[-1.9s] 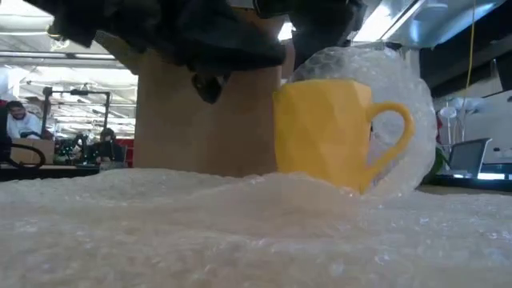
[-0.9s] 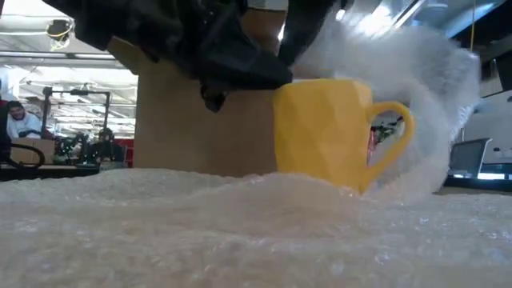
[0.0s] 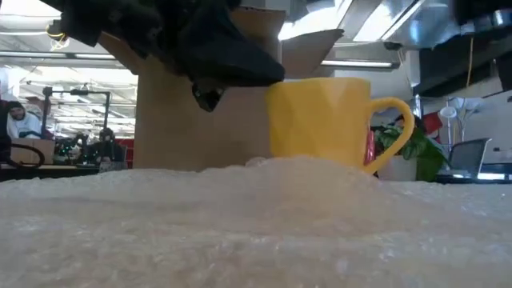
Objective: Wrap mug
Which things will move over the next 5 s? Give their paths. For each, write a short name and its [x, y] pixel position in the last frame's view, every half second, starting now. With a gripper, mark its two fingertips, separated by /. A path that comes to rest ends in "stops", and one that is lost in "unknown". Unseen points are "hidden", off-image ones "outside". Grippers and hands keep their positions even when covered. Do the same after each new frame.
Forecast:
bubble wrap sheet: [270, 189] [270, 189] [270, 188] [270, 188] [279, 181] [301, 162] [314, 144] [315, 141] [313, 140] stops
left gripper: [284, 71]/[280, 77] [284, 69]/[280, 76] [303, 47]/[298, 54] [322, 24]/[316, 33] [333, 10]/[328, 19] [328, 5]/[322, 11] [302, 16]/[295, 17] [271, 49]/[264, 52] [236, 87]/[229, 88] [198, 122]/[191, 123] [212, 119]/[206, 122]
right gripper: [464, 20]/[510, 64] outside outside outside outside outside outside [349, 59]/[361, 59] [319, 77]/[330, 77] [306, 88]/[317, 88] [303, 90]/[313, 90]

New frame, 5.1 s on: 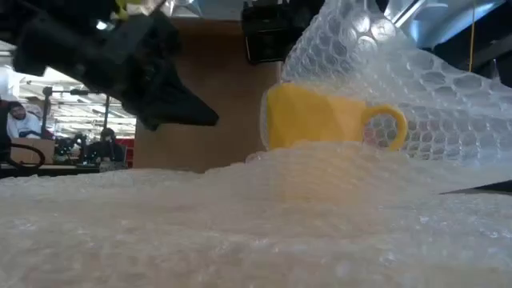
yellow mug: [325, 137] [308, 134] [298, 134] stops
bubble wrap sheet: [310, 141] [306, 134] [298, 134] [298, 134] [298, 134] [286, 142] [298, 137] stops
left gripper: [218, 119]/[213, 122] [234, 137]/[229, 140] [262, 110]/[257, 114] [276, 82]/[268, 77] [274, 76]/[264, 64] [276, 64]/[270, 56] [247, 37]/[238, 38] [298, 12]/[282, 20] [287, 34]/[275, 36] [277, 57]/[269, 53] [269, 71]/[264, 65]
right gripper: [302, 90]/[313, 90] [284, 82]/[294, 82] [274, 78]/[284, 78] [278, 78]/[289, 78] [280, 74]/[292, 74] [278, 64]/[290, 64] [278, 62]/[290, 62] [270, 84]/[282, 84] [267, 82]/[279, 82] [265, 81]/[277, 81] [265, 76]/[277, 76]

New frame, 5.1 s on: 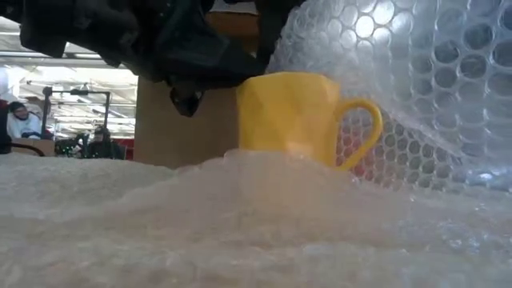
bubble wrap sheet: [298, 138] [298, 138] [298, 138] [284, 147] [271, 156] [256, 157] [242, 157] [246, 156] [254, 154] [261, 152] [263, 152]
left gripper: [269, 72]/[263, 66] [265, 70]/[261, 75] [265, 70]/[261, 75] [266, 70]/[262, 76] [266, 70]/[262, 76] [216, 72]/[209, 76] [135, 106]/[129, 111] [90, 105]/[84, 109] [74, 108]/[67, 112] [60, 112]/[53, 116] [54, 120]/[47, 124]
right gripper: [265, 74]/[277, 74] [282, 38]/[300, 38] [308, 0]/[330, 0] [299, 31]/[318, 31] [290, 62]/[306, 62] [278, 81]/[292, 81] [270, 90]/[284, 90] [272, 86]/[286, 86] [275, 76]/[291, 75] [278, 69]/[294, 67] outside

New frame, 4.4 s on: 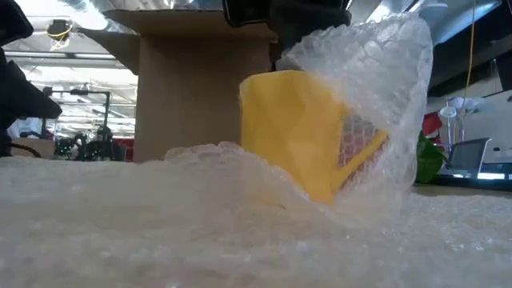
left gripper: [62, 110]/[54, 114] [55, 118]/[49, 122] [49, 126]/[43, 130] [33, 138]/[26, 142] [20, 143]/[11, 152] [32, 149]/[9, 156] [46, 154]/[10, 159] [52, 157]/[12, 161] [58, 151]/[10, 159] [64, 146]/[8, 156] [60, 134]/[8, 158]

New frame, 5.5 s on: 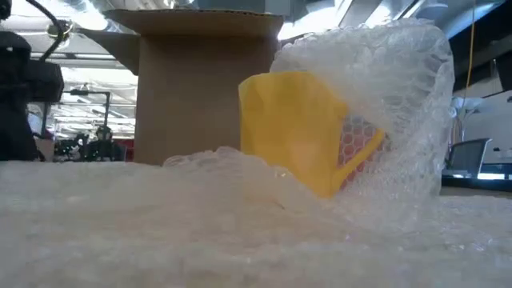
bubble wrap sheet: [266, 151] [254, 146] [246, 141] [236, 132] [230, 122] [226, 113] [228, 114] [231, 110] [231, 108] [219, 108] [223, 110]
left gripper: [38, 164]/[20, 167] [64, 141]/[53, 145] [98, 100]/[88, 105] [128, 37]/[118, 43] [184, 16]/[174, 19] [244, 0]/[234, 4] [283, 11]/[272, 18] [276, 19]/[266, 26] [261, 24]/[251, 30] [220, 27]/[206, 34] [199, 32]/[180, 38]
right gripper: outside outside outside outside outside [442, 28]/[476, 52] outside outside [313, 49]/[338, 49] [293, 64]/[313, 64] [278, 73]/[294, 73]

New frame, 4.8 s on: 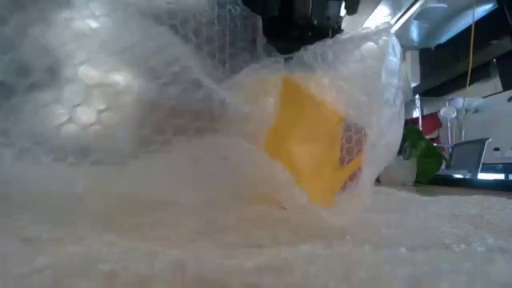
yellow mug: [301, 135] [300, 135] [299, 135] [299, 135] [298, 136] [298, 136] [295, 133] [291, 126] stops
bubble wrap sheet: [204, 108] [251, 113] [293, 118] [306, 119] [311, 123] [311, 127] [309, 119] [306, 105] [325, 98] [327, 98] [338, 95]
left gripper: [184, 32]/[164, 38] [220, 33]/[204, 37] [253, 35]/[239, 38] [257, 49]/[243, 49] [244, 39]/[232, 39] [190, 32]/[179, 36] [204, 43]/[192, 49] [270, 38]/[256, 45] [277, 24]/[264, 30] [280, 21]/[268, 28] [273, 42]/[261, 48]
right gripper: [280, 76]/[296, 76] [275, 69]/[291, 68] [271, 55]/[288, 54] [268, 36]/[289, 32] [274, 41]/[294, 38] [283, 71]/[299, 71] [279, 73]/[295, 73] [280, 54]/[296, 54] [290, 42]/[306, 42] [290, 42]/[306, 42] [283, 30]/[301, 30]

